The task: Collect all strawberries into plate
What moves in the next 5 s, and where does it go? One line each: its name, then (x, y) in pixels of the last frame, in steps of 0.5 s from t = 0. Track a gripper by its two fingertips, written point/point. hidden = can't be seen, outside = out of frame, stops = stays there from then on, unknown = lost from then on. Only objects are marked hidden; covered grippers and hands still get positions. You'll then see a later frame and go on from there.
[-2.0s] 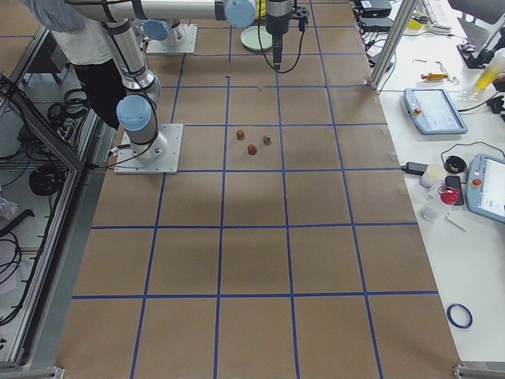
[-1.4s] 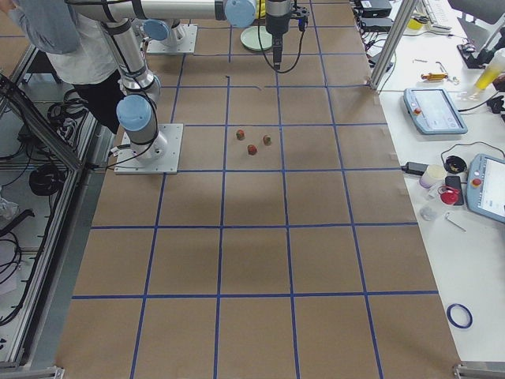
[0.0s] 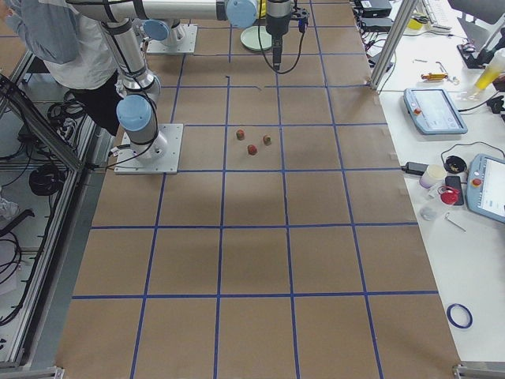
red strawberry: (252, 149) (252, 149) (252, 149) (252, 149) (252, 149) (261, 145) (271, 141) (256, 103) (244, 78) (238, 81) hidden
robot's right gripper: (276, 56)/(276, 71) (274, 79)/(275, 94) (266, 115)/(270, 131) (249, 138)/(253, 154) (246, 144)/(250, 158) (250, 149)/(252, 154) (268, 132)/(269, 137) (261, 92)/(261, 96) (237, 76)/(237, 80) (235, 76)/(235, 81) (240, 71)/(240, 84)

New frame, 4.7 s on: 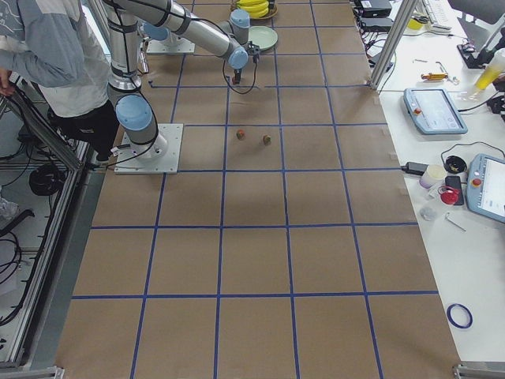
red strawberry with green top: (240, 134) (240, 134) (240, 134) (240, 134) (240, 134) (240, 134) (245, 115) (250, 92) (256, 69) (258, 70) hidden
robot's right gripper: (237, 74)/(237, 82) (245, 75)/(246, 88) (250, 100)/(252, 113) (240, 120)/(244, 134) (234, 127)/(239, 140) (235, 132)/(238, 140) (248, 119)/(249, 125) (260, 80)/(260, 85) (254, 69)/(254, 73) (253, 64)/(252, 72) (264, 76)/(265, 90)

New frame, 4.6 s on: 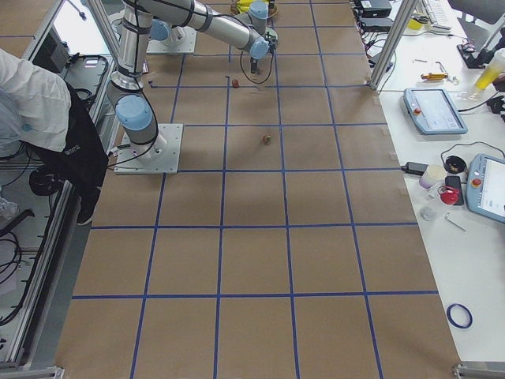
dark strawberry with green top: (267, 140) (267, 140) (267, 140) (267, 140) (267, 140) (267, 139) (267, 128) (267, 93) (267, 59) (269, 61) (271, 63)
robot's right gripper: (253, 62)/(253, 72) (267, 81)/(267, 95) (273, 118)/(277, 133) (263, 127)/(268, 142) (262, 132)/(265, 143) (264, 134)/(266, 142) (268, 127)/(268, 133) (272, 84)/(271, 90) (269, 56)/(268, 61) stops

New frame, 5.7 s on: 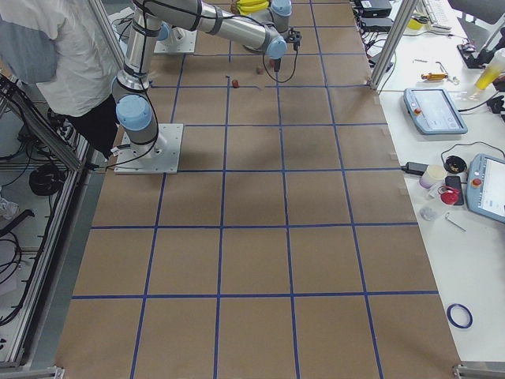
robot's left gripper: outside/(272, 8) outside/(272, 8) outside/(272, 9) outside/(272, 9) (271, 1)/(272, 11) (273, 29)/(274, 40) (274, 49)/(276, 59) (273, 56)/(275, 65) (273, 61)/(274, 65) (275, 47)/(276, 51) (264, 33)/(264, 38)
robot's right gripper: (276, 55)/(275, 70) (282, 76)/(284, 92) (283, 70)/(286, 87) (276, 52)/(280, 69) stops

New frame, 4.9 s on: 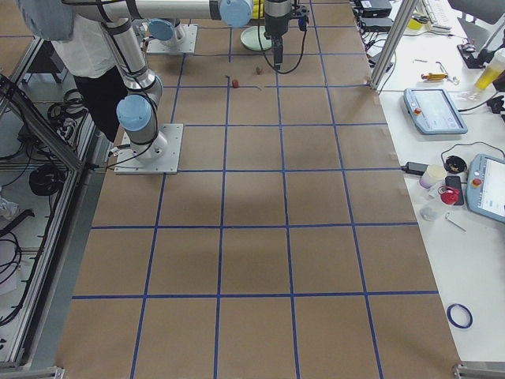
red strawberry with green top: (259, 70) (259, 70) (259, 70) (259, 70) (260, 68) (264, 62) hidden hidden (255, 37) hidden hidden
robot's left gripper: (268, 34)/(268, 39) (262, 32)/(263, 40) (266, 43)/(269, 53) (258, 61)/(261, 71) (257, 68)/(259, 75) (264, 59)/(265, 63) (267, 35)/(267, 39) (261, 29)/(261, 33) (254, 35)/(253, 39) (260, 27)/(260, 37) (259, 36)/(260, 47)

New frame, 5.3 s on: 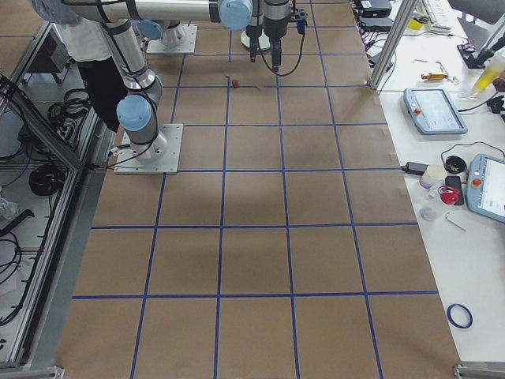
red strawberry: (235, 83) (235, 83) (238, 79) (247, 65) (255, 51) (258, 43) (258, 39) (259, 35) stops
robot's left gripper: (250, 53)/(250, 65) (234, 74)/(233, 85) (232, 80)/(232, 88) (240, 77)/(240, 81) (255, 51)/(255, 55) (257, 29)/(257, 33) (256, 27)/(256, 31) (256, 29)/(256, 33) (263, 17)/(262, 28) (274, 7)/(275, 18) outside/(282, 9)

